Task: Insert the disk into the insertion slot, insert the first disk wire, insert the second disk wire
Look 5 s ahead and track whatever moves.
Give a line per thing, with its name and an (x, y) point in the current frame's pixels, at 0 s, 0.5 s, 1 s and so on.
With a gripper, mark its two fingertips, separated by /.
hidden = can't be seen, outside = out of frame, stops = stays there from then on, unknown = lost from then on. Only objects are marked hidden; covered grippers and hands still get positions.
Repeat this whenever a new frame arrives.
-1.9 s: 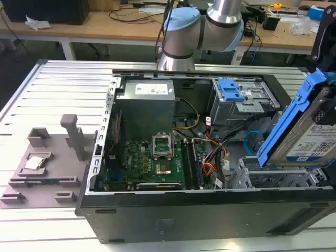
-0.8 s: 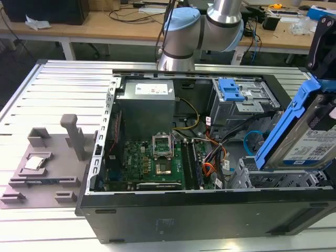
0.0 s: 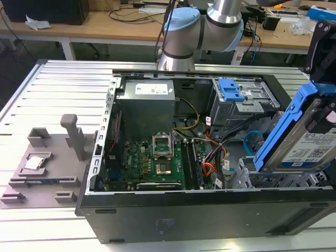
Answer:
hard disk in blue caddy: (314, 131) (312, 133) (311, 135) (308, 134) (305, 130) (303, 131) (301, 134) (299, 136) (297, 138) (295, 141) (292, 145)
gripper: (309, 108)/(319, 122) (307, 111)/(317, 124) (306, 112)/(316, 126) (302, 109)/(312, 122) (298, 108)/(307, 120) (296, 109)/(304, 121) (294, 111)/(302, 123) (291, 113)/(300, 125) (289, 116)/(297, 128) (286, 120)/(294, 132) (285, 122)/(292, 134)

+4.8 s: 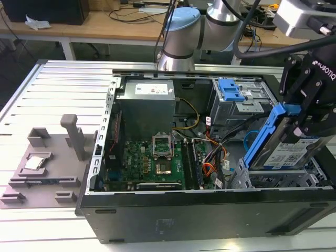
hard disk in blue caddy: (293, 143) (290, 146) (287, 150) (284, 153) (284, 154) (271, 169) (262, 181) stops
gripper: (285, 121)/(293, 133) (283, 124)/(291, 136) (282, 127)/(289, 139) (279, 130)/(286, 142) (279, 131)/(286, 143) (279, 131)/(286, 143) (278, 129)/(287, 144) (280, 133)/(285, 141) (282, 137)/(282, 137) stops

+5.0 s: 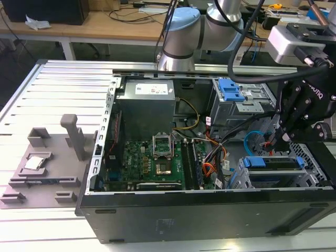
gripper: (283, 137)/(284, 137) (289, 136)/(289, 137) (295, 136)/(295, 137) (294, 139)/(295, 139) (294, 140)/(294, 140) (294, 140)/(294, 140) (294, 140)/(294, 140) (292, 137)/(296, 144) (290, 133)/(299, 147) (287, 129)/(296, 142) (285, 126)/(293, 138)

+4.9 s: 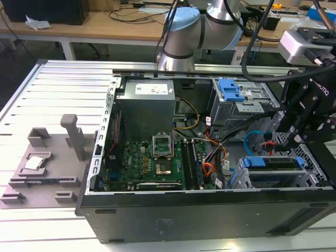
red-orange disk wire with black connector: (274, 146) (274, 146) (274, 146) (274, 146) (274, 146) (273, 146) (272, 146) (272, 146) (275, 147) (277, 149) (278, 152)
gripper: (285, 125)/(293, 138) (284, 127)/(292, 140) (283, 128)/(291, 141) (281, 131)/(289, 144) (281, 133)/(288, 145) (282, 136)/(286, 143) (283, 138)/(285, 140) (285, 138)/(286, 140) (288, 140)/(289, 142) (290, 145)/(292, 147) (293, 149)/(295, 152)

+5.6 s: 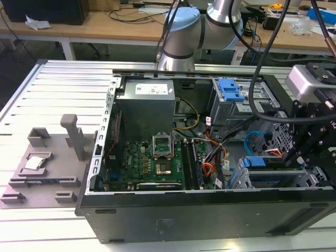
gripper: (294, 153)/(296, 156) (293, 154)/(294, 157) (292, 154)/(293, 157) (287, 146)/(289, 149) (287, 146)/(289, 148) (287, 146)/(288, 149) (287, 147)/(289, 150) (287, 149)/(288, 151) (286, 149)/(288, 151) (289, 143)/(292, 149) (294, 135)/(298, 141)

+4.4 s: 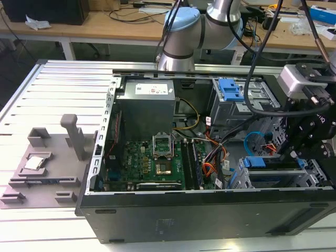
gripper: (287, 145)/(290, 151) (293, 137)/(297, 142) (300, 131)/(300, 131) (302, 129)/(302, 129) (302, 128)/(303, 128) (303, 127)/(303, 128) (303, 127)/(303, 128) (301, 127)/(301, 128) (299, 127)/(299, 128) (301, 124)/(302, 124) (302, 123)/(302, 124)

